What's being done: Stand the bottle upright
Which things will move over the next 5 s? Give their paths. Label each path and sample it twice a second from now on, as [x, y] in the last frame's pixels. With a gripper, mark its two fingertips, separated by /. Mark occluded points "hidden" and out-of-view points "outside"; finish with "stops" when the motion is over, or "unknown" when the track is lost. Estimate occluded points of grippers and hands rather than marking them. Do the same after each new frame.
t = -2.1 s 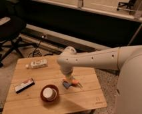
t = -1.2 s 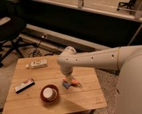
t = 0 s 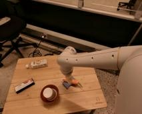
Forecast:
robot's right gripper: [68, 82]/[60, 70] [65, 79]/[56, 68] [56, 70]/[48, 60] [47, 67]/[40, 57] [40, 67]/[34, 57] [33, 66]/[29, 56] [31, 66]/[27, 56] [30, 67]/[26, 57] [30, 68]/[26, 58] stops

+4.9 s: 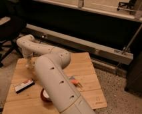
white plastic bottle: [38, 64] [38, 64] [38, 64] [38, 64] [38, 64] [38, 64] [38, 64] [37, 64] [37, 63] [37, 61] [38, 58]
robot's right gripper: [30, 68]/[25, 58] [28, 68]/[24, 59] [29, 69]/[26, 59] [28, 69]/[26, 59] [27, 69]/[24, 59] [27, 70]/[26, 63] [28, 70]/[26, 64] [27, 70]/[25, 64] [27, 69]/[26, 65] [26, 65]/[25, 61] [25, 61]/[24, 57]

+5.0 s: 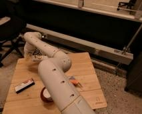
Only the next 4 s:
robot's right gripper: [25, 61]/[24, 57] [26, 59]/[25, 54] [28, 58]/[27, 53] [27, 57]/[27, 52] [28, 58]/[28, 53] [29, 58]/[29, 52] [30, 57]/[30, 52] [30, 57]/[30, 52] [31, 57]/[32, 51]

